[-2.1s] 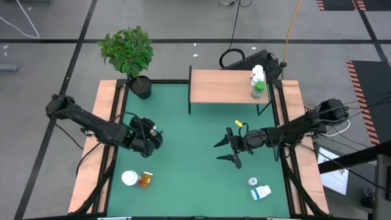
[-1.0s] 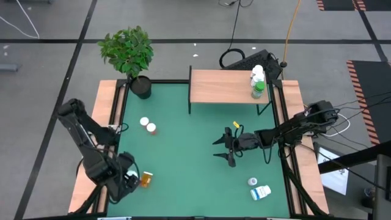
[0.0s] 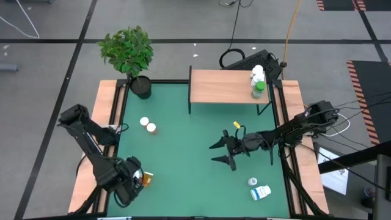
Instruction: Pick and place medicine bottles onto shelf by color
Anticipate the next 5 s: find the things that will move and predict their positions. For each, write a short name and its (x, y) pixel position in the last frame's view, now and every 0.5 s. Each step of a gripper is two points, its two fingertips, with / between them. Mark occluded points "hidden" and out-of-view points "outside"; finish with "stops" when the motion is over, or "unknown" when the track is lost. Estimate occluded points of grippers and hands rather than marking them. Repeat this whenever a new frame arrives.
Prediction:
large white bottle with purple label: (136, 176) (170, 165) (191, 161) (201, 160) (204, 157) (205, 155) (213, 152) stops
amber pill bottle: (146, 180) (159, 185) (165, 188) (166, 189) (160, 185) (162, 186) (166, 189) stops
robot's left gripper: (127, 171)/(134, 179) (159, 158)/(164, 167) (191, 154)/(193, 164) (200, 151)/(200, 161) (206, 149)/(206, 160) (206, 149)/(206, 159) (205, 145)/(207, 161) (207, 147)/(208, 161) (210, 147)/(210, 160) (211, 147)/(211, 160) (210, 142)/(211, 153)
robot's right gripper: (211, 159)/(209, 149) (204, 165)/(203, 153) (206, 169)/(204, 157) (206, 167)/(205, 155) (201, 167)/(199, 153) (200, 164)/(198, 153) (210, 158)/(208, 147) (210, 159)/(209, 147) (209, 160)/(207, 148) (209, 159)/(207, 147) (212, 155)/(210, 140)

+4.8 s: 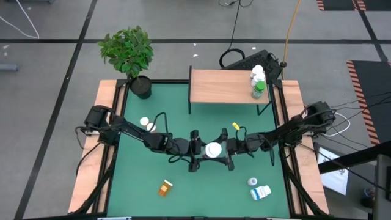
large white bottle with purple label: (212, 151) (212, 145) (214, 135) (217, 120) (230, 91) (242, 71) stops
robot's left gripper: (211, 146)/(211, 157) (211, 137)/(212, 148) (211, 137)/(212, 148) (210, 134)/(211, 148) (205, 130)/(208, 145) (205, 131)/(208, 146) (205, 132)/(207, 147) (205, 132)/(208, 147) (210, 139)/(210, 154) (211, 143)/(209, 159) (215, 136)/(214, 152)
robot's right gripper: (209, 159)/(207, 145) (217, 152)/(215, 136) (212, 146)/(212, 133) (212, 141)/(213, 131) (225, 89)/(230, 79) (238, 68)/(244, 61) (238, 68)/(243, 62) (238, 67)/(245, 59) (241, 86)/(246, 75) (236, 137)/(236, 126) (253, 152)/(254, 142)

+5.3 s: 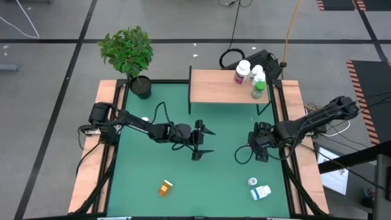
small white bottle: (251, 144) (248, 145) (245, 147) (236, 150) (220, 145) (213, 138) (213, 133) (215, 134) (217, 137) stops
robot's left gripper: (215, 134)/(214, 150) (215, 135)/(214, 151) (215, 135)/(214, 151) (215, 134)/(215, 150) (213, 134)/(214, 147) (209, 132)/(212, 141) (211, 131)/(212, 136) (215, 133)/(215, 139) (218, 136)/(218, 143) stops
robot's right gripper: (255, 151)/(256, 140) (252, 149)/(253, 139) (247, 153)/(246, 143) (236, 152)/(235, 147) (216, 146)/(216, 140) (210, 142)/(209, 136) (208, 140)/(209, 131) (227, 137)/(229, 127) (227, 144)/(226, 134) (222, 143)/(222, 135) (220, 142)/(220, 136)

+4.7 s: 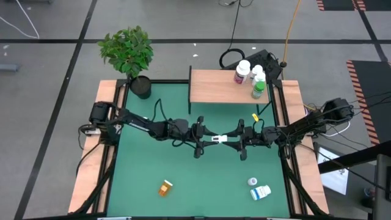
small white bottle: (219, 139) (218, 136) (238, 98) (240, 91) (241, 87) (241, 85) stops
robot's left gripper: (218, 135)/(218, 142) (213, 127)/(215, 142) (212, 128)/(213, 142) (212, 128)/(214, 142) (212, 128)/(213, 142) (212, 128)/(213, 142) (212, 128)/(213, 143) (211, 130)/(212, 144) (213, 138)/(212, 154) (209, 155)/(208, 171) (213, 169)/(212, 186)
robot's right gripper: (222, 142)/(222, 136) (219, 139)/(220, 133) (236, 100)/(238, 94) (241, 90)/(243, 85) (239, 89)/(241, 84) (240, 88)/(243, 82) (239, 87)/(242, 79) (239, 87)/(243, 80) (227, 126)/(228, 116) (229, 165)/(229, 155) (245, 192)/(244, 182)

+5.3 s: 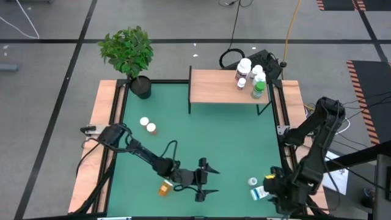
white bottle with blue label: (260, 193) (260, 193) (259, 193) (245, 194) (230, 174) (227, 166) (225, 159) (225, 155) (225, 151) (227, 145) (232, 128)
robot's left gripper: (220, 174)/(219, 191) (221, 174)/(220, 191) (221, 172)/(221, 189) (223, 176)/(222, 192) (225, 169)/(226, 181) (222, 160)/(225, 170) (221, 161)/(222, 166) (222, 155)/(222, 161) (224, 149)/(224, 155) (224, 146)/(224, 153) (220, 143)/(222, 157)
robot's right gripper: (269, 202)/(268, 191) (270, 199)/(267, 188) (266, 197)/(263, 188) (252, 197)/(248, 189) (233, 171)/(230, 164) (229, 162)/(225, 157) (227, 157)/(224, 149) (230, 161)/(227, 148) (227, 159)/(225, 147) (226, 151)/(226, 144) (232, 135)/(232, 128)

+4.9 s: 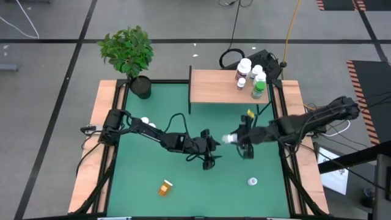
white bottle with blue label: (230, 139) (238, 100) (241, 93) stops
robot's left gripper: (221, 144)/(222, 156) (220, 143)/(222, 158) (218, 146)/(219, 160) (217, 146)/(219, 160) (217, 146)/(218, 160) (215, 145)/(216, 159) (199, 130)/(205, 144) (172, 120)/(180, 131) (170, 150)/(176, 161) (162, 172)/(169, 179) (163, 182)/(169, 190)
robot's right gripper: (230, 143)/(230, 135) (237, 104)/(237, 97) (239, 95)/(239, 89) (240, 93)/(240, 87) (241, 94)/(241, 86) (240, 94)/(240, 85) (238, 102)/(237, 93) (218, 136)/(215, 127) (213, 160)/(210, 150) (214, 171)/(210, 161) (216, 175)/(211, 165)

